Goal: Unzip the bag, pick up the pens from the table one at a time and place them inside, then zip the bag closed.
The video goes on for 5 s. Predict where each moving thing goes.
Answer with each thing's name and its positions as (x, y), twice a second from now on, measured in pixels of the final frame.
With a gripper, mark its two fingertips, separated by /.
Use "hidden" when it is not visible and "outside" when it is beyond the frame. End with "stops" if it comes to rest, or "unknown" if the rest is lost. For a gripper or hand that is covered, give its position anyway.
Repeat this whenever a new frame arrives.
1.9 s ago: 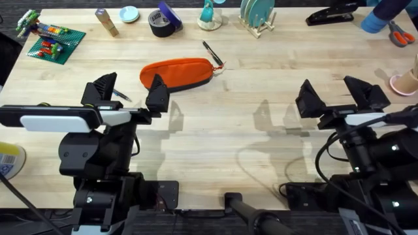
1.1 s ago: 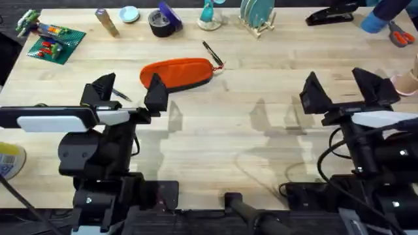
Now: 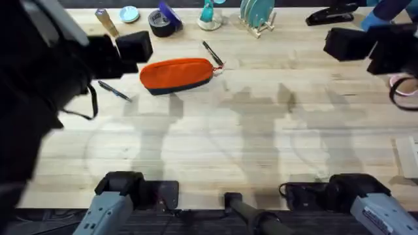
robot's left gripper: (90, 39)/(135, 37) (100, 36)/(143, 34) (110, 38)/(150, 36) (111, 36)/(151, 38) (102, 27)/(137, 36) (126, 32)/(147, 49) (142, 50)/(155, 68) (139, 58)/(150, 76) (143, 59)/(151, 72) (148, 66)/(148, 66) (148, 66)/(148, 66)
robot's right gripper: (334, 32)/(379, 29) (329, 18)/(373, 16) (309, 27)/(344, 27) stops

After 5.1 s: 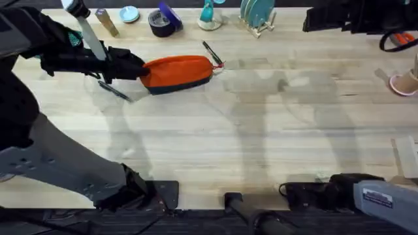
robot's right gripper: (308, 26)/(343, 26) (289, 34)/(316, 21) (263, 30)/(281, 15) (240, 40)/(254, 27) (233, 34)/(244, 24) (220, 53)/(228, 41) (217, 61)/(223, 47) (214, 71)/(220, 58) (213, 75)/(219, 62) (213, 74)/(218, 64) (216, 69)/(216, 69)

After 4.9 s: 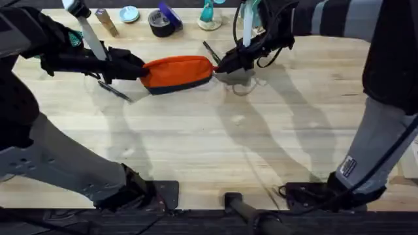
robot's right gripper: (216, 69)/(216, 68) (216, 69)/(216, 69) (217, 69)/(217, 69) (216, 58)/(216, 58) (210, 50)/(210, 50) (196, 50)/(196, 50) (184, 53)/(184, 53) (168, 56)/(168, 56) (158, 58)/(158, 58) (153, 61)/(153, 61) (145, 62)/(145, 62)

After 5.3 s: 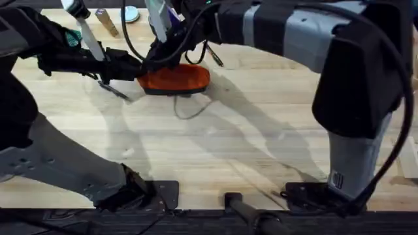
robot's left gripper: (146, 67)/(146, 67) (146, 67)/(146, 67) (146, 67)/(146, 67) (146, 67)/(147, 67) (147, 67)/(147, 67) (140, 58)/(151, 77) (133, 48)/(147, 67) (112, 28)/(137, 50) (122, 41)/(149, 64) (129, 49)/(155, 73) (130, 50)/(155, 73)
robot's right gripper: (142, 65)/(142, 65) (139, 63)/(139, 63) (139, 63)/(139, 63) (128, 78)/(139, 56) (131, 73)/(142, 52) (142, 65)/(155, 46) (159, 42)/(175, 26) (179, 51)/(197, 35) (205, 49)/(205, 49) (211, 53)/(211, 53) (211, 63)/(211, 63)

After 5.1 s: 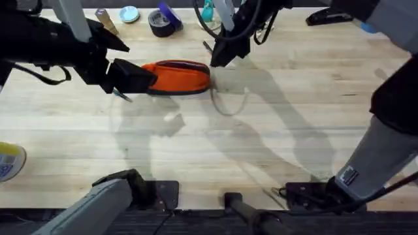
robot's right gripper: (211, 63)/(211, 63) (202, 66)/(202, 66) (196, 72)/(196, 72) (193, 74)/(193, 74) (192, 86)/(193, 66) (191, 87)/(192, 65) (190, 62)/(199, 42) (208, 30)/(226, 10) (224, 32)/(245, 12) (223, 33)/(244, 13) (214, 36)/(234, 18)

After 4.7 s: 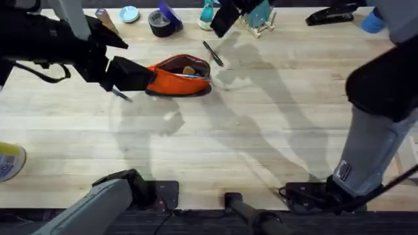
black pen: (213, 54) (213, 54) (213, 54) (213, 54) (212, 54) (212, 54) (207, 57) stops
robot's right gripper: (219, 33)/(240, 13) (212, 39)/(231, 22) (206, 52)/(223, 37) (209, 60)/(218, 52) (213, 55)/(213, 55) (213, 55)/(213, 55) (215, 45)/(215, 45) (215, 43)/(215, 43) (213, 53)/(213, 53) (207, 62)/(218, 44) (206, 62)/(217, 44)

